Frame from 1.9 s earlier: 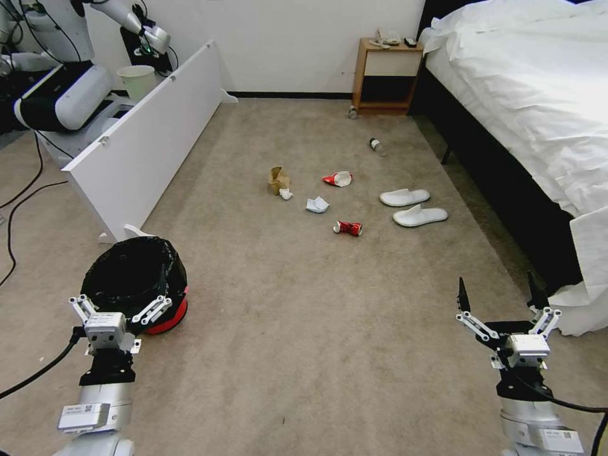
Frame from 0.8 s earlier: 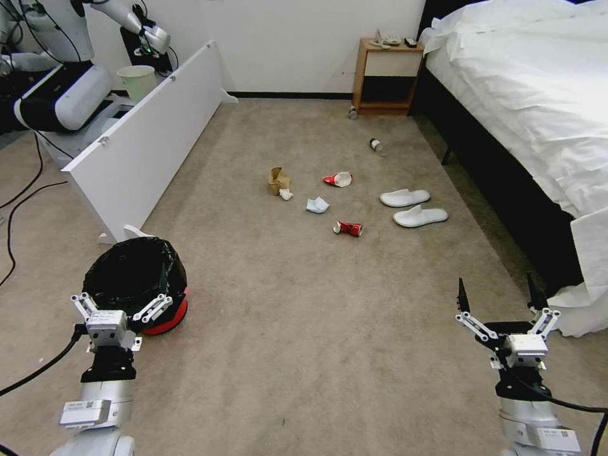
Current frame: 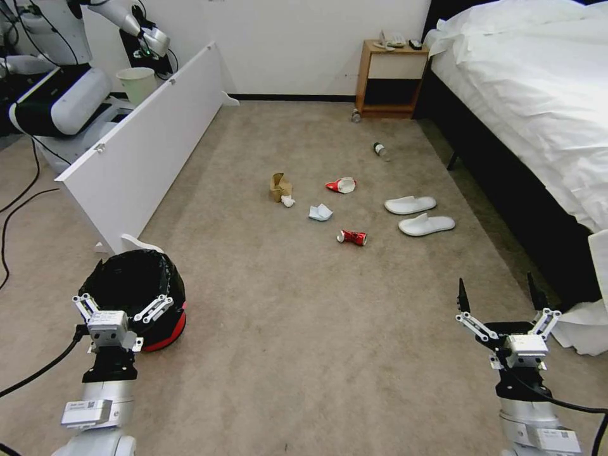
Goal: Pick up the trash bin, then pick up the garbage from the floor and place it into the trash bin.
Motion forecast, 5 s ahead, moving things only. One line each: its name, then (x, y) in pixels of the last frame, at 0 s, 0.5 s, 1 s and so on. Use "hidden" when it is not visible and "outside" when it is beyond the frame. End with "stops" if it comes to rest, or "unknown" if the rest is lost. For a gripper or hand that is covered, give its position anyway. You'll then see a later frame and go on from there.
trash bin with black liner: (131, 301) (145, 311) (184, 316) (199, 330) (214, 344) (229, 357) stops
crushed red soda can: (351, 237) (364, 244) (393, 248) (408, 256) (423, 263) (438, 271) stops
robot's left gripper: (133, 276) (133, 276) (132, 276) (132, 274) (132, 274) (138, 275) (168, 310) (184, 339) (183, 343) stops

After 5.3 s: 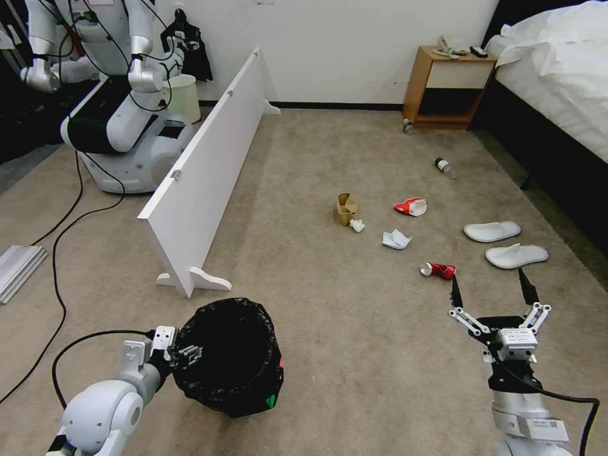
trash bin with black liner: (228, 357) (232, 361) (231, 359) (220, 342) (213, 324) (212, 325) (213, 325) (215, 325) stops
crushed red soda can: (438, 271) (438, 271) (438, 271) (438, 271) (438, 271) (438, 271) (439, 273) (444, 285) (452, 303) (448, 308) (411, 309)
robot's left gripper: (187, 347) (191, 348) (188, 349) (177, 328) (162, 319) (159, 323) (160, 322) (161, 323) stops
robot's right gripper: (489, 285) (489, 285) (492, 284) (497, 284) (505, 285) stops

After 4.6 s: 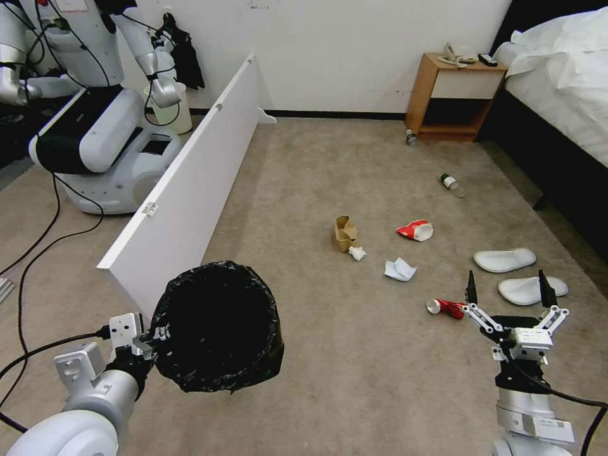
trash bin with black liner: (218, 327) (218, 328) (219, 327) (214, 326) (198, 323) stops
crushed red soda can: (447, 308) (402, 310) (346, 311) (315, 312) (317, 312) (317, 312) (318, 322) (320, 363) (324, 423) (326, 448) (325, 445)
robot's left gripper: (165, 324) (165, 326) (165, 324) (164, 324) (142, 323) stops

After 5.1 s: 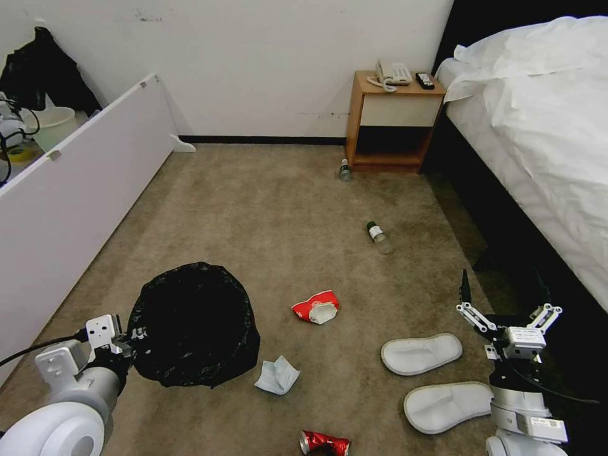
crushed red soda can: (325, 445) (325, 441) (324, 438) (324, 435) (324, 431) (324, 427) stops
robot's right gripper: (501, 282) (499, 283) (497, 284) (497, 283) (485, 283) (414, 301) (372, 316) (360, 352) (356, 380) (352, 391) (345, 388)

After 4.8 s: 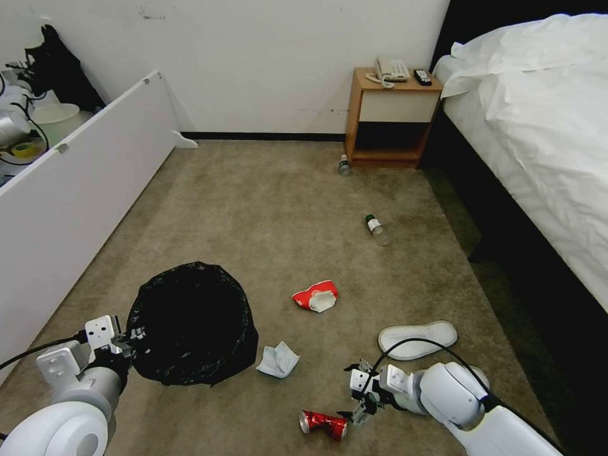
trash bin with black liner: (192, 324) (191, 324) (191, 324) (191, 325) (191, 325) (191, 325) (192, 325) (193, 324) (192, 323) (195, 328) (214, 344)
crushed red soda can: (324, 425) (324, 425) (324, 425) (324, 425) (324, 425) (324, 425) (324, 425) (324, 425) (324, 421) (337, 419) (347, 386)
robot's left gripper: (139, 327) (138, 328) (138, 328) (138, 328) (138, 329) (138, 329) (139, 328) (140, 328) (139, 327) (142, 327) (159, 338)
robot's right gripper: (347, 390) (330, 397) (325, 410) (337, 426) (343, 419) (339, 418) (335, 422) (342, 430) (344, 431) (358, 434) (368, 390)

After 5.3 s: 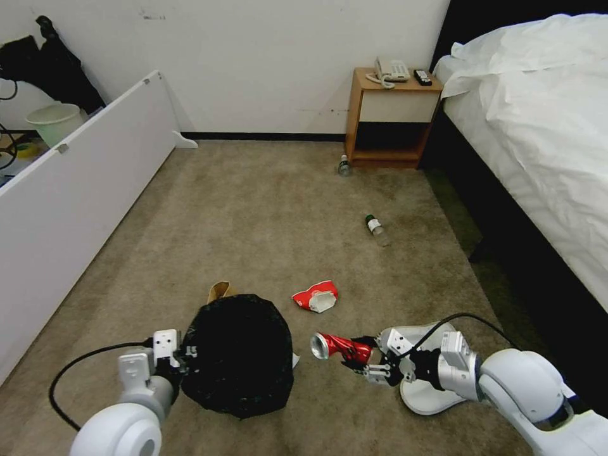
trash bin with black liner: (237, 355) (257, 364) (275, 365) (282, 364) (284, 368) (280, 363) (259, 345) (235, 328) (225, 321) stops
crushed red soda can: (341, 349) (313, 326) (294, 331) (290, 340) (290, 383) (282, 389) (265, 373) (247, 357) (238, 350) stops
robot's left gripper: (190, 344) (213, 349) (235, 350) (234, 347) (235, 349) (237, 349) (204, 333) (173, 324) stops
robot's right gripper: (357, 355) (330, 332) (303, 332) (309, 341) (318, 342) (319, 338) (370, 307) (405, 296) (425, 309) (425, 319) (437, 343)

